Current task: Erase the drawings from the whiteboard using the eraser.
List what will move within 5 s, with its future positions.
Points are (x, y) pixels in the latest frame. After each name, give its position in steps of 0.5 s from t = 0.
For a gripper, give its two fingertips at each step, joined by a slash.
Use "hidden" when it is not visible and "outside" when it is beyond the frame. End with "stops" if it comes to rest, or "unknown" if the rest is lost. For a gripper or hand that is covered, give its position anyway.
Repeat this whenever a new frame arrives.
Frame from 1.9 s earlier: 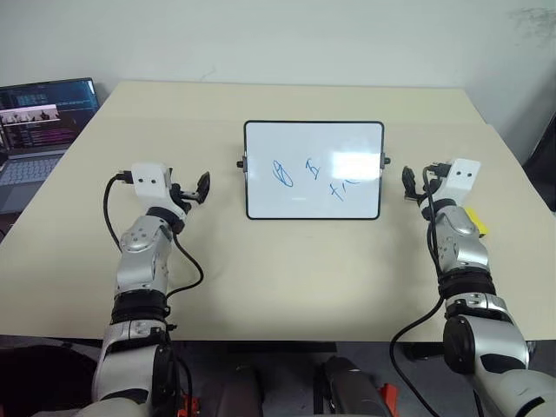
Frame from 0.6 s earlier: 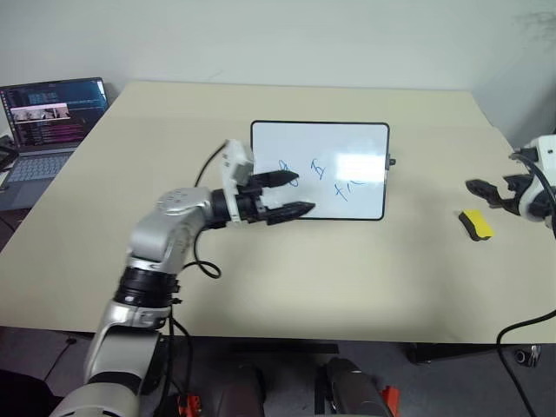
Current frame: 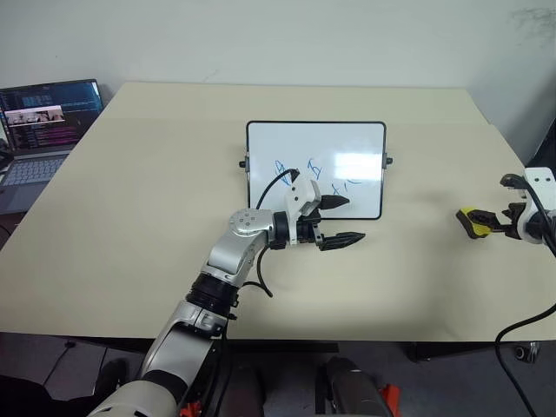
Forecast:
left gripper: (366, 235)/(350, 201) (360, 235)/(344, 202) (359, 235)/(343, 201) (357, 234)/(342, 200) (354, 230)/(339, 198) (353, 230)/(338, 198) stops
right gripper: (467, 215)/(501, 212) (458, 216)/(491, 216) (456, 218)/(489, 218) (453, 222)/(486, 219) (453, 220)/(486, 217) (454, 217)/(488, 214) (455, 213)/(490, 211) (452, 214)/(487, 213) (452, 217)/(486, 216) (455, 218)/(489, 216) (457, 216)/(490, 214)

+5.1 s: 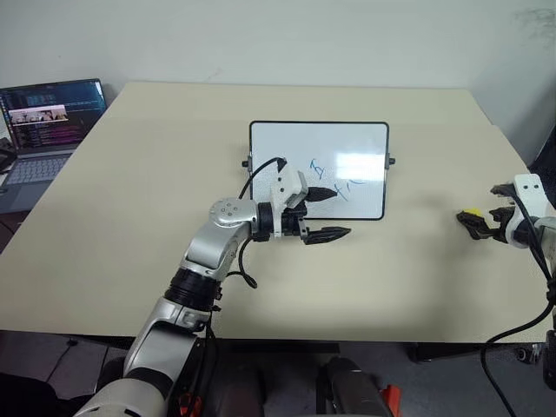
yellow and black eraser: (474, 223) (474, 223) (474, 223) (474, 223) (474, 223) (474, 223) (474, 223) (474, 223) (476, 223) (468, 195) (353, 135)
left gripper: (352, 229)/(338, 194) (352, 231)/(339, 194) (351, 233)/(340, 195) (350, 235)/(340, 197) (349, 237)/(340, 199) (350, 236)/(341, 199) (349, 236)/(339, 199) (349, 235)/(339, 198) (348, 235)/(338, 198) (308, 207)/(294, 174) (261, 204)/(242, 176)
right gripper: (456, 215)/(489, 211) (460, 215)/(493, 213) (451, 218)/(484, 214) (453, 223)/(486, 219) (457, 224)/(489, 220) (460, 223)/(487, 218) (465, 222)/(487, 218) (470, 222)/(482, 217) (471, 222)/(482, 217) (464, 195)/(476, 189) (348, 139)/(361, 128)

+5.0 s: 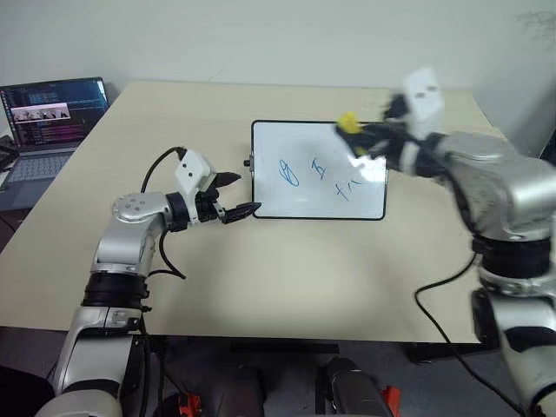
yellow and black eraser: (353, 135) (307, 143) (289, 155) (284, 176) (287, 180) (295, 170) (296, 196) (375, 158) (398, 162) (408, 167) (393, 166)
left gripper: (261, 204)/(242, 176) (268, 207)/(247, 180) (268, 215)/(247, 188) (266, 211)/(246, 183) (268, 206)/(247, 179) (269, 205)/(247, 177) (270, 202)/(249, 173) (255, 183)/(233, 152) (256, 188)/(236, 156) (258, 191)/(239, 159) (265, 194)/(246, 163)
right gripper: (348, 139)/(361, 128) (302, 147)/(314, 136) (284, 158)/(296, 148) (279, 180)/(290, 169) (283, 185)/(293, 173) (291, 174)/(301, 163) (292, 200)/(301, 189) (370, 163)/(382, 151) (393, 167)/(405, 156) (404, 172)/(415, 161) (389, 171)/(400, 159)

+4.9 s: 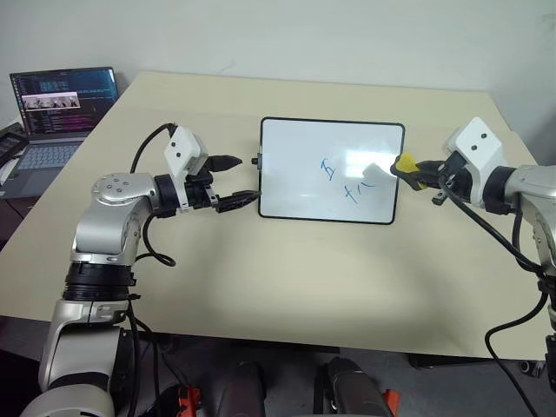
yellow and black eraser: (409, 171) (330, 147) (330, 154) (318, 175) (325, 158) (311, 178) (322, 191) (379, 166) (406, 157) (381, 162) (355, 163)
left gripper: (261, 193)/(242, 162) (278, 200)/(260, 169) (281, 204)/(264, 174) (281, 205)/(263, 174) (281, 205)/(263, 174) (281, 205)/(264, 174) (282, 205)/(264, 174) (282, 203)/(265, 172) (283, 201)/(266, 169) (286, 202)/(269, 170) (292, 207)/(276, 175)
right gripper: (405, 175)/(416, 164) (325, 152)/(336, 141) (325, 159)/(337, 148) (313, 179)/(324, 168) (320, 163)/(331, 152) (307, 182)/(317, 172) (319, 195)/(328, 184) (376, 169)/(386, 159) (403, 160)/(415, 151) (377, 165)/(389, 156) (350, 167)/(362, 157)

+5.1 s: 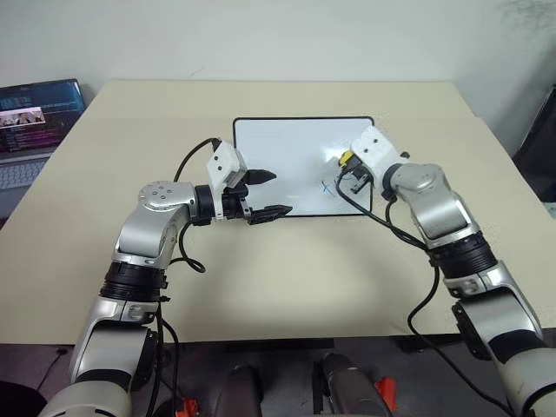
yellow and black eraser: (349, 163) (308, 204) (362, 159) (334, 199) (377, 167) (482, 191) (469, 212) (469, 214) (476, 216) (471, 218) (470, 222)
left gripper: (293, 208)/(277, 175) (291, 208)/(276, 175) (291, 208)/(275, 175) (291, 208)/(276, 175) (308, 205)/(295, 169) (365, 234)/(358, 194) (361, 239)/(353, 201) stops
right gripper: (345, 167)/(357, 157) (304, 208)/(315, 198) (357, 162)/(369, 153) (329, 202)/(341, 193) (374, 169)/(386, 160) (479, 192)/(491, 187) (464, 211)/(477, 206) (464, 212)/(476, 207) (471, 213)/(483, 208) (467, 215)/(478, 211) (465, 219)/(477, 215)

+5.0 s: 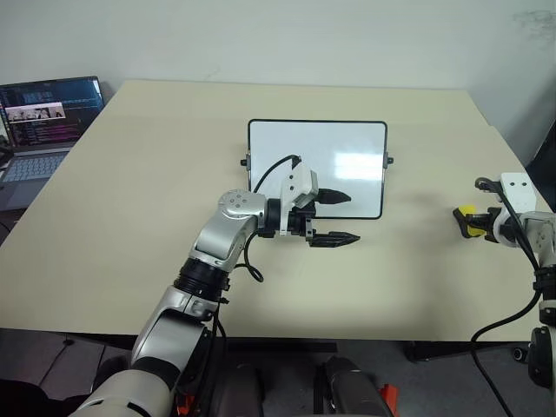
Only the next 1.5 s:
left gripper: (361, 237)/(352, 199) (361, 233)/(352, 195) (346, 225)/(335, 188) (301, 154)/(275, 123)
right gripper: (465, 219)/(477, 215) (470, 228)/(484, 222) (453, 223)/(490, 217) (454, 158)/(494, 163)

